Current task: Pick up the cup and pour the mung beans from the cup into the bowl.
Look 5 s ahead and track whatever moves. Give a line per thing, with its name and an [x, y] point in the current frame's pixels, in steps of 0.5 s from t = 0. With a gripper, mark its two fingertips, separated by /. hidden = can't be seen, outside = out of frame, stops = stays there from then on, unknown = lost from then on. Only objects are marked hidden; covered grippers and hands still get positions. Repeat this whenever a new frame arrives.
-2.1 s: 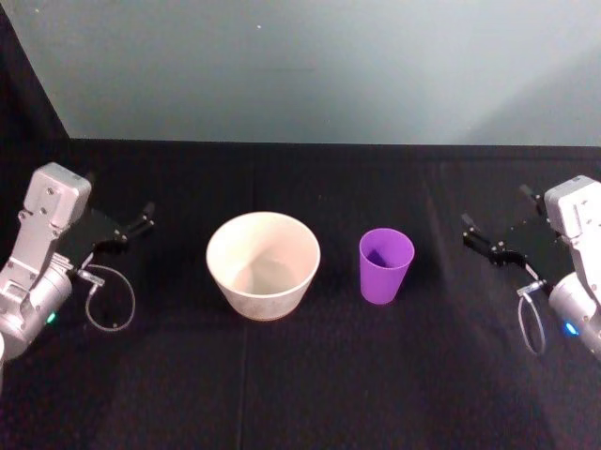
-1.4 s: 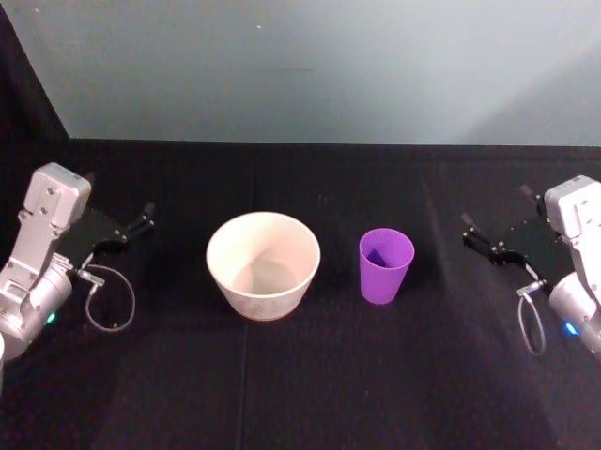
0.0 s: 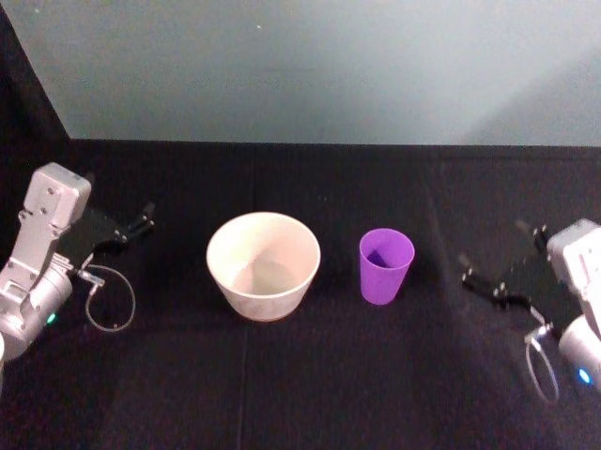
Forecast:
purple plastic cup: [385, 265] [385, 265] [385, 265] [385, 265] [385, 264] [385, 260] [390, 232] [394, 209] stops
robot's right gripper: [462, 258]/[516, 225] [412, 300]/[462, 264] [377, 285]/[426, 255] [359, 270]/[407, 241] [352, 266]/[399, 238] [356, 257]/[391, 234] [367, 207]/[404, 186] stops

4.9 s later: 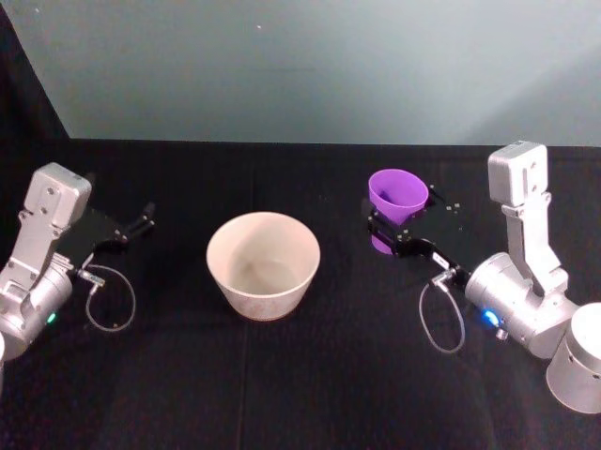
purple plastic cup: [394, 209] [394, 209] [394, 209] [394, 209] [394, 209] [395, 209] [397, 208] [388, 206] [368, 201] [339, 201] [317, 206]
robot's right gripper: [367, 203]/[404, 183] [367, 203]/[404, 183] [367, 203]/[404, 183] [367, 203]/[404, 183] [367, 203]/[404, 183] [367, 203]/[404, 183] [367, 203]/[404, 183] [362, 204]/[400, 181] [339, 210]/[372, 173] [311, 218]/[333, 175] [292, 223]/[302, 179]

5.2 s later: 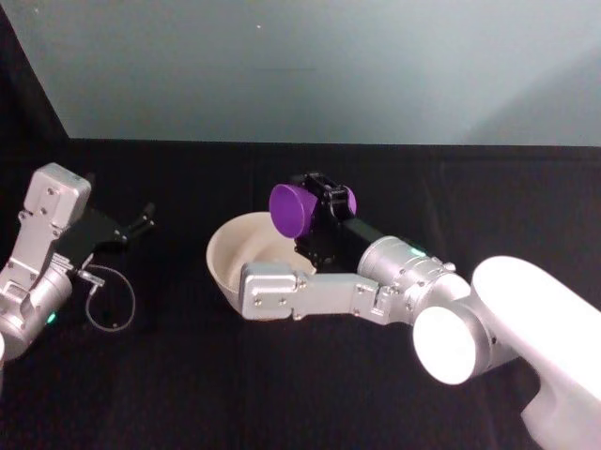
purple plastic cup: [310, 208] [302, 208] [299, 209] stops
mung beans: hidden hidden [281, 231] [279, 236] [277, 242] [274, 248] [270, 257] [268, 265] [267, 270] stops
robot's right gripper: [289, 226]/[293, 183] [285, 228]/[281, 187] [284, 229]/[273, 192] [285, 230]/[273, 192] [285, 230]/[273, 193] [285, 231]/[272, 194] [284, 232]/[271, 196] [283, 232]/[270, 196] [284, 232]/[269, 198] [282, 230]/[264, 198] [280, 229]/[256, 203]

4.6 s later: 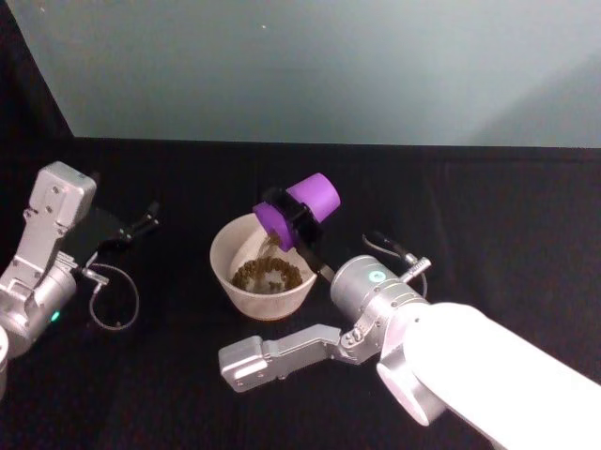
purple plastic cup: [296, 210] [295, 209] [295, 208] [338, 185] [375, 172] [373, 215] [373, 229] [374, 241] [375, 247] [376, 252] [376, 252]
robot's right gripper: [281, 230]/[262, 198] [281, 229]/[256, 203] [286, 226]/[259, 202] [307, 193]/[321, 150] [345, 176]/[384, 146] [347, 212]/[382, 189] [345, 230]/[379, 210] [348, 238]/[382, 218] [346, 243]/[384, 220] [341, 243]/[387, 213] [351, 210]/[403, 179]

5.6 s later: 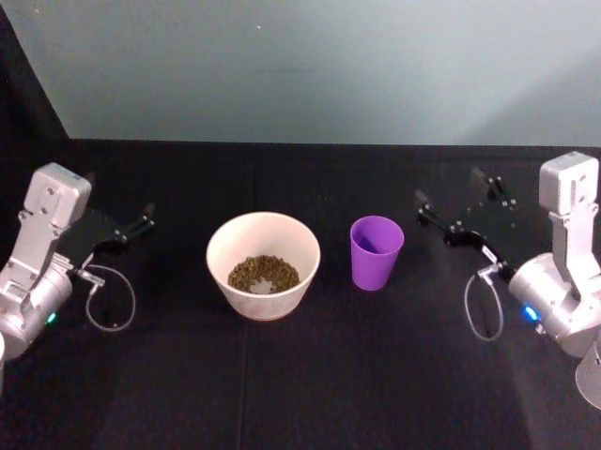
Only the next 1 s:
robot's right gripper: [419, 195]/[473, 172] [432, 212]/[485, 193] [431, 211]/[485, 192]

